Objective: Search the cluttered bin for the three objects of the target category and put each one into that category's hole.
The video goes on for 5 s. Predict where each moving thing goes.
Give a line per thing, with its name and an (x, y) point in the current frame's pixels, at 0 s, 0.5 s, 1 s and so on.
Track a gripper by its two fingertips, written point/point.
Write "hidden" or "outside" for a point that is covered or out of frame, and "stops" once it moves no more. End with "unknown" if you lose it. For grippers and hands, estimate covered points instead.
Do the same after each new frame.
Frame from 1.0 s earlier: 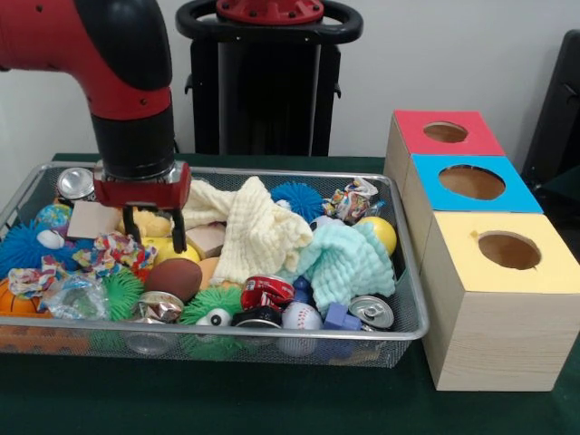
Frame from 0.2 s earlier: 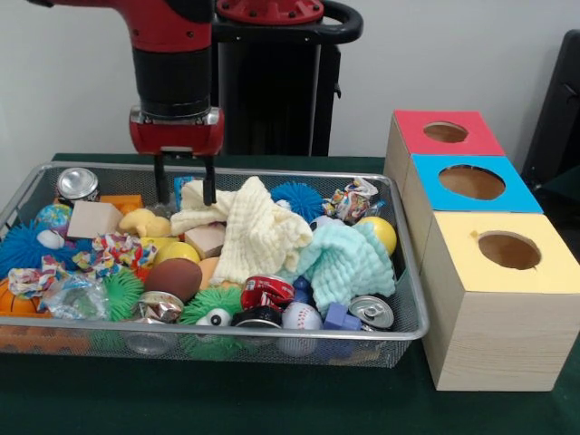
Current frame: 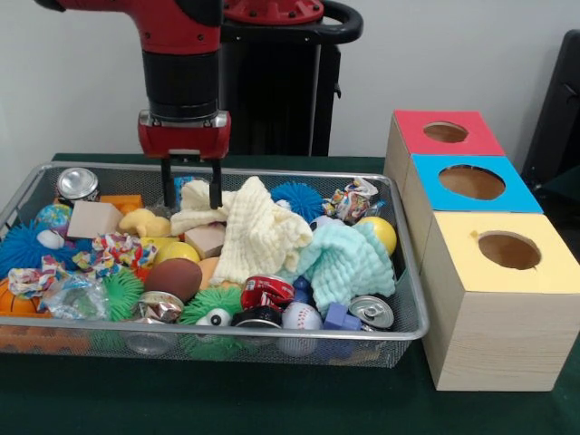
cream knitted cloth: (246, 228) (246, 228) (237, 222) stops
gripper: (207, 206)/(173, 207) (218, 210)/(187, 211) (208, 196)/(178, 197) (186, 190)/(157, 191) (178, 190)/(150, 190) (190, 195)/(162, 196) (195, 198)/(167, 199) (195, 198)/(167, 200) stops

